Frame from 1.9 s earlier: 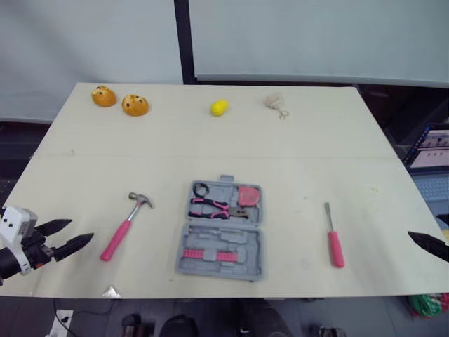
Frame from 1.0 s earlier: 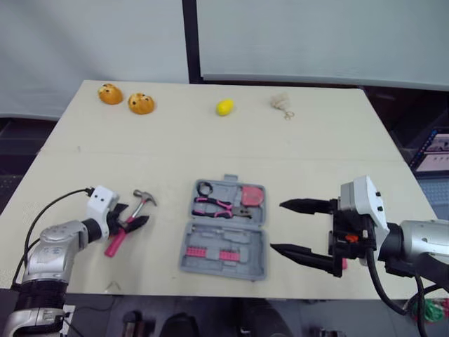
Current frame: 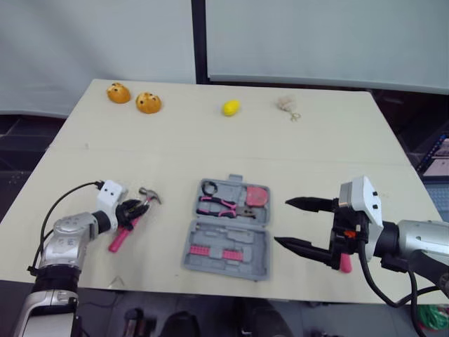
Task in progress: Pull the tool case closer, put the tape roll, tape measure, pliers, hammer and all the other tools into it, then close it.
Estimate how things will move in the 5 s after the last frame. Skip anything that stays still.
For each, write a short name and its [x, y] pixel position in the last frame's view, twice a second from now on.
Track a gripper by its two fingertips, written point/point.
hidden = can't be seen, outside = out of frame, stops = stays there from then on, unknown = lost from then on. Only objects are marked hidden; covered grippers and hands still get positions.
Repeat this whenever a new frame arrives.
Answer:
pink-handled hammer: [134, 218] [170, 225] [206, 231] [232, 236] [233, 242] [235, 243] [234, 243] [234, 243] [233, 244] [230, 246] [229, 245]
left gripper: [142, 201]/[149, 206] [182, 215]/[185, 220] [222, 229]/[221, 233] [249, 238]/[246, 243] [252, 244]/[248, 249] [252, 242]/[249, 247] [245, 240]/[243, 244] [237, 238]/[237, 242] [232, 238]/[233, 241] [231, 241]/[231, 245] [169, 206]/[172, 226]
right gripper: [285, 202]/[274, 238] [299, 220]/[287, 256] [313, 238]/[301, 274] [330, 249]/[316, 284] [341, 249]/[325, 283] [341, 246]/[324, 279] [339, 242]/[322, 275] [336, 239]/[319, 271] [337, 236]/[319, 266] [338, 235]/[320, 264] [410, 256]/[383, 277]

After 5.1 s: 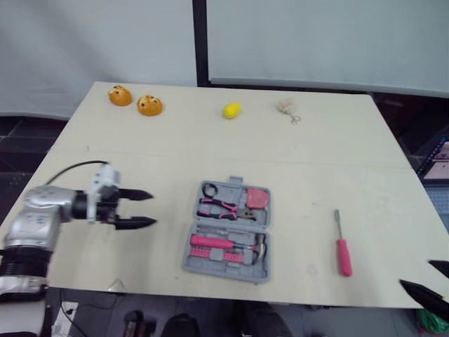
pink-handled screwdriver: [342, 246] [344, 246] [342, 244] [339, 241] [337, 239] [329, 236] [299, 228] [291, 234] stops
grey tool case: [228, 232] [229, 231] [227, 231] [225, 230] [222, 230] [222, 230] [220, 229] stops
left gripper: [154, 197]/[157, 221] [101, 202]/[114, 223] [159, 189]/[161, 219] [200, 197]/[192, 232] [231, 203]/[217, 243] [232, 199]/[221, 240] [230, 199]/[220, 241] [227, 202]/[215, 242] [228, 201]/[217, 241] stops
right gripper: [428, 261]/[398, 280] outside [413, 253]/[380, 264] [373, 246]/[350, 251] [339, 240]/[326, 240] [333, 239]/[324, 240] [302, 233]/[294, 233] [298, 234]/[285, 234] [313, 216]/[290, 226] [304, 224]/[289, 237] [298, 219]/[280, 219]

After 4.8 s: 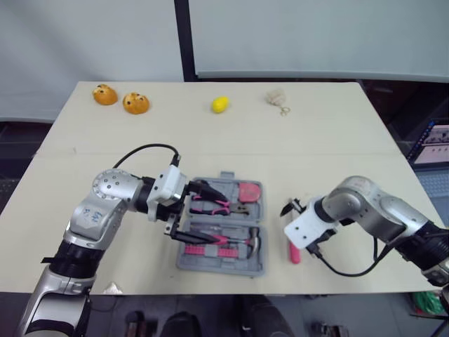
pink-handled screwdriver: [293, 232] [292, 233] [289, 233] [292, 240] [302, 253] [303, 235] [302, 232] [302, 232] [302, 232] [302, 232] [307, 232]
left gripper: [229, 201]/[220, 241] [229, 197]/[222, 238] [230, 195]/[224, 236] [233, 195]/[226, 236] [238, 199]/[230, 239] [238, 199]/[230, 239] [240, 197]/[232, 237] [242, 195]/[232, 235] stops
right gripper: [300, 218]/[280, 216] [295, 222]/[281, 224] [291, 227]/[281, 231] [292, 237]/[284, 242] [300, 246]/[293, 251] [304, 223]/[294, 226] [322, 226]/[297, 229] [319, 242]/[293, 243] [314, 231]/[292, 231] [311, 225]/[291, 223] [310, 224]/[297, 225]

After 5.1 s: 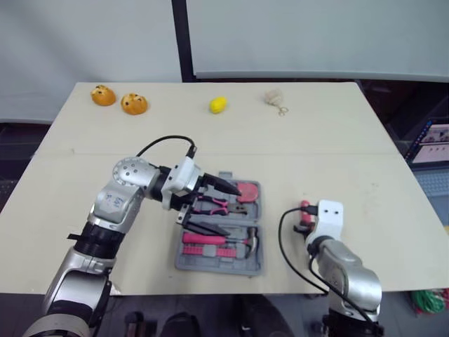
pink-handled screwdriver: [308, 232] [262, 227] [244, 239] [226, 251] [212, 260] [213, 261] [215, 262] [215, 263] stops
left gripper: [242, 194]/[231, 234] [203, 209]/[192, 245] [191, 217]/[179, 253] [178, 226]/[165, 261] [168, 232]/[155, 267] [169, 232]/[156, 266] [171, 231]/[158, 266] [174, 228]/[161, 262] [177, 222]/[165, 255] [180, 217]/[170, 248] [179, 214]/[174, 237]
right gripper: [309, 224]/[299, 226] [257, 218]/[250, 226] [238, 231]/[232, 239] [219, 245]/[215, 253] [205, 256]/[202, 264] [206, 257]/[203, 265] [203, 257]/[200, 264] [203, 254]/[200, 259] [207, 248]/[205, 252] [212, 242]/[210, 246] [255, 233]/[254, 235]

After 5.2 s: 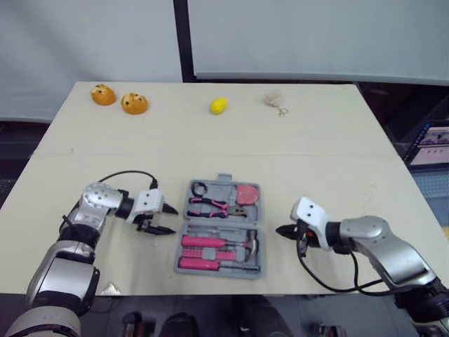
pink-handled hammer: [220, 243] [222, 243] [224, 245] [226, 250] [227, 256] stops
pink-handled screwdriver: [217, 265] [219, 265] [222, 267] [226, 274] [227, 281] stops
grey tool case: [219, 229] [221, 229] [225, 230] [228, 235] [229, 241] stops
left gripper: [178, 213]/[176, 232] [184, 222]/[183, 225] [193, 221]/[187, 225] [194, 227]/[188, 232] [194, 234]/[187, 239] [195, 233]/[189, 238] [197, 232]/[190, 237] [192, 233]/[186, 237] [189, 238]/[184, 240] [203, 259]/[199, 262] [208, 267]/[205, 270]
right gripper: [276, 229]/[276, 231] [265, 223]/[264, 225] [262, 224]/[261, 226] [262, 227]/[261, 230] [263, 232]/[263, 234] [265, 235]/[265, 237] [266, 236]/[266, 238] [280, 230]/[278, 233] [293, 218]/[290, 223] [275, 205]/[274, 208] [260, 200]/[260, 202]

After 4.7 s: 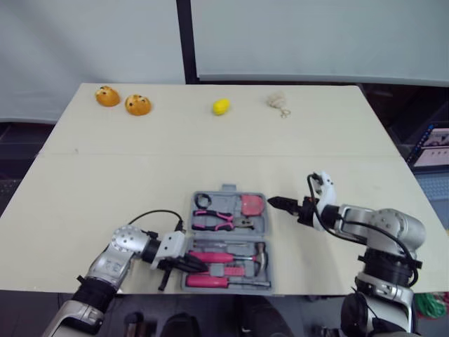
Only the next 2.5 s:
grey tool case: [228, 243] [226, 244] [226, 243] [225, 239] [224, 244] [232, 263]
left gripper: [208, 267]/[205, 271] [208, 266]/[205, 270] [209, 266]/[205, 269] [209, 265]/[206, 269] [207, 266]/[203, 270] [126, 218]/[114, 261]
right gripper: [268, 199]/[267, 201] [255, 200]/[255, 203] [247, 199]/[246, 201] [245, 193]/[244, 195] [244, 207]/[242, 211] [314, 231]/[314, 277]

